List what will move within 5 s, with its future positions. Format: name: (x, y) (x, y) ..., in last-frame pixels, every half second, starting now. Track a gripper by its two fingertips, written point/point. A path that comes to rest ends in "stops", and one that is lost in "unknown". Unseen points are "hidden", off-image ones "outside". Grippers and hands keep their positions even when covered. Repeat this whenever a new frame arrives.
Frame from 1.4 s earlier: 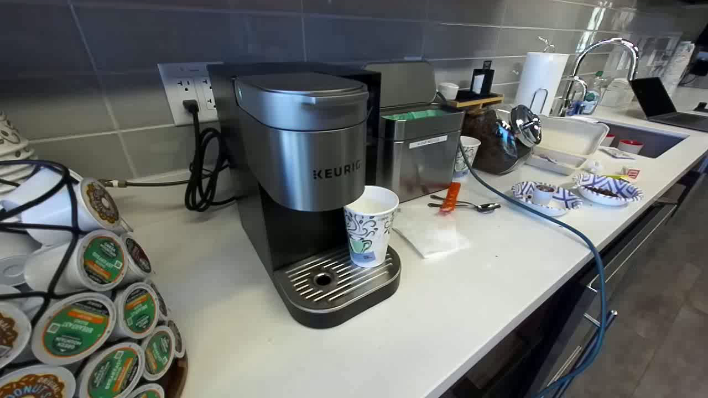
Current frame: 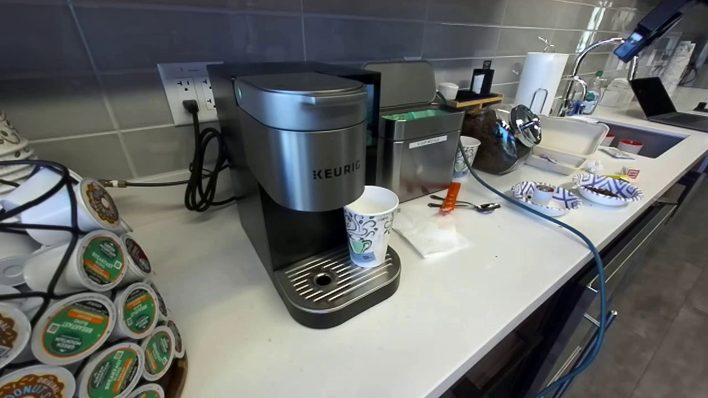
gripper: (622, 62)/(619, 58) (575, 84)/(580, 78) (540, 85)/(548, 74) (513, 81)/(533, 67) (490, 91)/(511, 76) (473, 77)/(490, 63) (453, 77)/(463, 66) (439, 73)/(448, 62) (428, 74)/(434, 65) (428, 71)/(433, 62) (436, 66)/(438, 57)

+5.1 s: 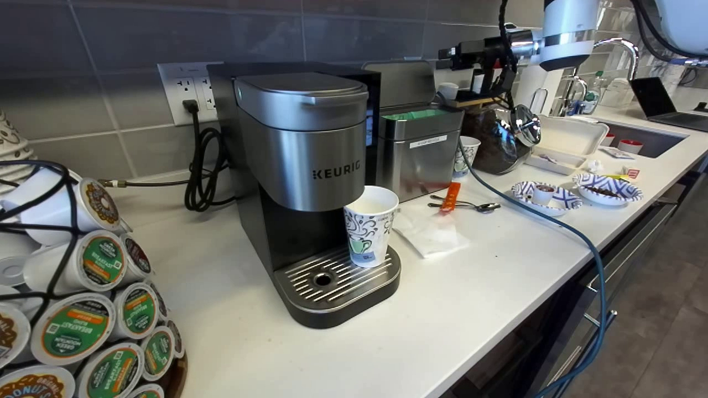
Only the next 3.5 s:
stainless steel bin lid: (403, 85) (407, 88) (418, 95) (421, 109) stops
gripper: (435, 67)/(438, 58) (429, 77)/(432, 68) (430, 83)/(439, 68) (443, 84)/(454, 67) (464, 62)/(477, 42) (477, 64)/(490, 42) (495, 66)/(504, 47) (533, 68)/(545, 55)

